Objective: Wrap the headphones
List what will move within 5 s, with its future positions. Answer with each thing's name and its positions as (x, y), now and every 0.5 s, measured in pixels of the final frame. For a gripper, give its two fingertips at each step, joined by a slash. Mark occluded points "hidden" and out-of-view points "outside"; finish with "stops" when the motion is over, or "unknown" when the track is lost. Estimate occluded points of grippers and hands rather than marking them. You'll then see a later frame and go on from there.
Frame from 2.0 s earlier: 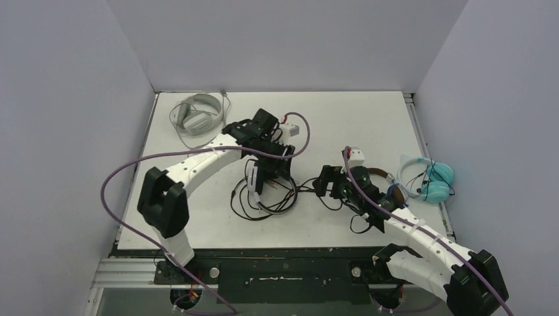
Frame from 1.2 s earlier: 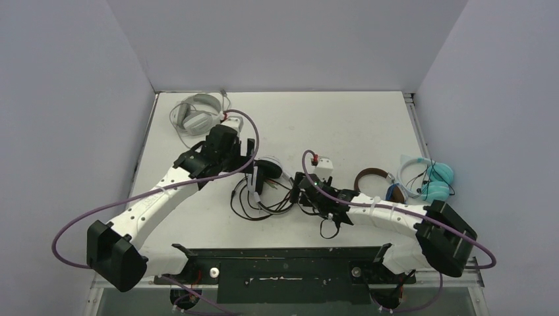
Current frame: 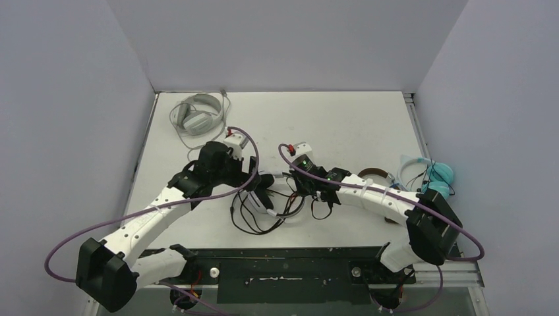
white and black headphones with cable: (273, 194) (273, 202) (273, 203) (271, 201) (271, 201) (275, 197) (295, 176) (324, 133) (330, 120) (331, 108) (330, 102)
robot's left gripper: (237, 171)/(260, 179) (250, 173)/(269, 189) (256, 188)/(265, 197) (253, 187)/(260, 194) (251, 185)/(258, 192) (250, 182)/(259, 190) (236, 157)/(260, 168) (252, 166)/(272, 171) (278, 168)/(293, 178) (295, 161)/(302, 165) (329, 165)/(330, 167)
robot's right gripper: (299, 187)/(302, 186) (298, 189)/(300, 188) (297, 190)/(300, 188) (288, 196)/(305, 186) (291, 196)/(306, 189) (297, 193)/(302, 191) (325, 174)/(328, 174) (359, 135)/(362, 135) (362, 135)/(365, 136) (359, 126)/(362, 128) (350, 132)/(353, 134)

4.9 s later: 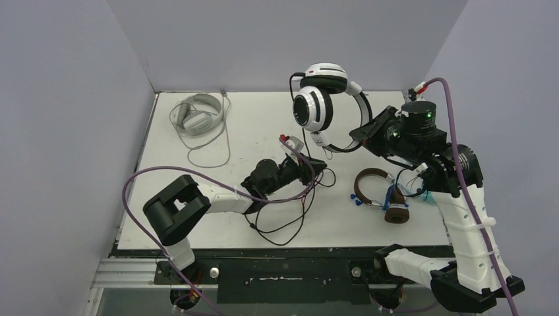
white and black headphones with cable: (329, 104) (342, 102) (361, 105) (374, 107) (367, 121) (356, 125) (332, 134) (325, 161) (311, 188) (301, 207) (301, 204)
robot's left gripper: (325, 163)/(327, 164) (345, 178)/(347, 180) (356, 208)/(357, 209) (348, 219)/(349, 221) (328, 225)/(329, 226) (323, 218)/(324, 219) (285, 183)/(286, 183) (283, 158)/(284, 158) (302, 154)/(302, 155) (317, 123)/(318, 124) (306, 117)/(307, 117)
robot's right gripper: (351, 132)/(354, 135) (348, 133)/(349, 136) (374, 130)/(376, 133) (395, 137)/(398, 139) (396, 142)/(399, 144) (384, 143)/(387, 145) (364, 133)/(367, 133) (352, 149)/(355, 148) (333, 166)/(335, 164) (321, 189)/(323, 187) (324, 193)/(326, 192)

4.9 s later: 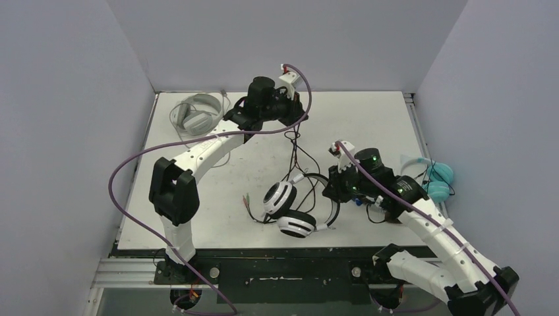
white and black headphones with cable: (300, 206) (315, 186) (330, 167) (335, 153) (338, 125) (334, 100) (333, 98) (335, 107) (319, 138) (315, 151) (312, 161)
robot's left gripper: (307, 117)/(308, 117) (310, 120)/(311, 121) (301, 120)/(302, 120) (306, 144)/(307, 145) (313, 174)/(313, 175) (314, 174)/(315, 176) (320, 178)/(324, 182) (316, 170)/(317, 170) (294, 145)/(294, 146) (294, 143)/(295, 144) (284, 136)/(286, 137)
robot's right gripper: (323, 193)/(325, 191) (334, 186)/(338, 185) (362, 172)/(366, 172) (364, 163)/(367, 164) (361, 143)/(364, 145) (357, 122)/(359, 124) (359, 120)/(361, 122) (366, 124)/(369, 126) (345, 146)/(348, 146) (333, 144)/(336, 144) (331, 149)/(333, 148)

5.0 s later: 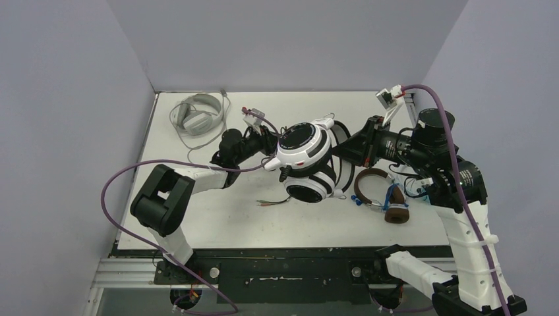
white and black headphones with cable: (312, 161) (312, 146) (312, 132) (313, 124) (316, 122) (319, 120) (318, 120) (319, 122) (307, 158) (294, 198) (298, 200)
robot's left gripper: (284, 136)/(286, 137) (264, 136)/(273, 138) (244, 141)/(256, 140) (241, 140)/(253, 138) (226, 145)/(246, 141) (272, 159)/(289, 177) (284, 170)/(296, 191) (293, 162)/(296, 166) (281, 148)/(282, 149) (280, 128)/(281, 130) (279, 126)/(280, 127)
robot's right gripper: (331, 149)/(333, 148) (337, 133)/(339, 132) (338, 122)/(341, 121) (338, 131)/(340, 131) (350, 127)/(354, 127) (349, 126)/(352, 127) (347, 127)/(351, 127) (349, 126)/(352, 127) (336, 156)/(339, 155) (322, 191)/(324, 190) (328, 195)/(331, 194)

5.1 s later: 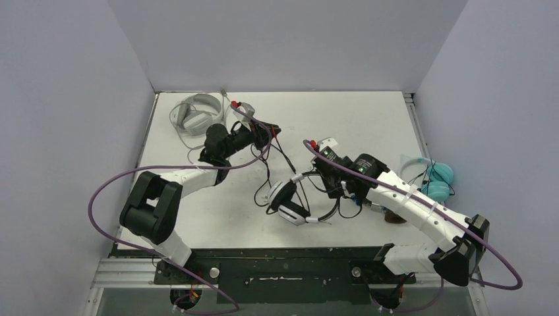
white and black headphones with cable: (300, 199) (311, 177) (301, 171) (313, 152) (287, 165) (283, 204) (298, 197) (316, 182) (318, 171) (311, 163) (322, 125)
robot's left gripper: (279, 127)/(281, 129) (286, 137)/(288, 140) (281, 131)/(283, 132) (282, 150)/(283, 151) (282, 161)/(283, 162) (288, 125)/(290, 126) (280, 124)/(282, 124) (272, 118)/(274, 119) (268, 132)/(271, 133) (253, 158)/(271, 162) (250, 154)/(267, 162)
robot's right gripper: (332, 191)/(336, 189) (357, 166)/(361, 165) (338, 165)/(341, 164) (350, 151)/(354, 151) (318, 151)/(321, 150) (310, 191)/(312, 189) (331, 194)/(334, 192) (350, 177)/(353, 176) (355, 169)/(358, 168) (345, 164)/(349, 164) (363, 129)/(367, 130)

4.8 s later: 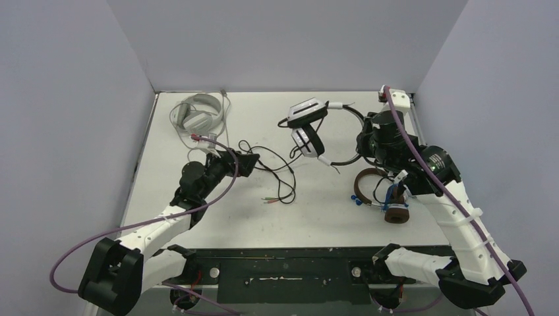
white and black headphones with cable: (322, 132) (321, 109) (319, 94) (316, 105) (301, 148) (291, 201) (297, 206) (309, 195) (323, 171) (335, 146) (332, 126)
robot's left gripper: (241, 151)/(258, 154) (265, 158)/(282, 173) (278, 153)/(294, 168) (288, 157)/(289, 157) (283, 151)/(284, 151) (278, 134)/(279, 135) (273, 116)/(274, 116) (277, 123)/(278, 123) (285, 133)/(286, 133) (309, 161)/(310, 161) (312, 180)/(313, 181)
robot's right gripper: (358, 137)/(362, 138) (355, 115)/(359, 117) (353, 110)/(357, 111) (352, 113)/(355, 115) (333, 148)/(336, 148) (320, 196)/(323, 195) (329, 201)/(332, 200) (344, 192)/(347, 191) (363, 170)/(367, 170) (366, 152)/(370, 152) (359, 139)/(362, 140)

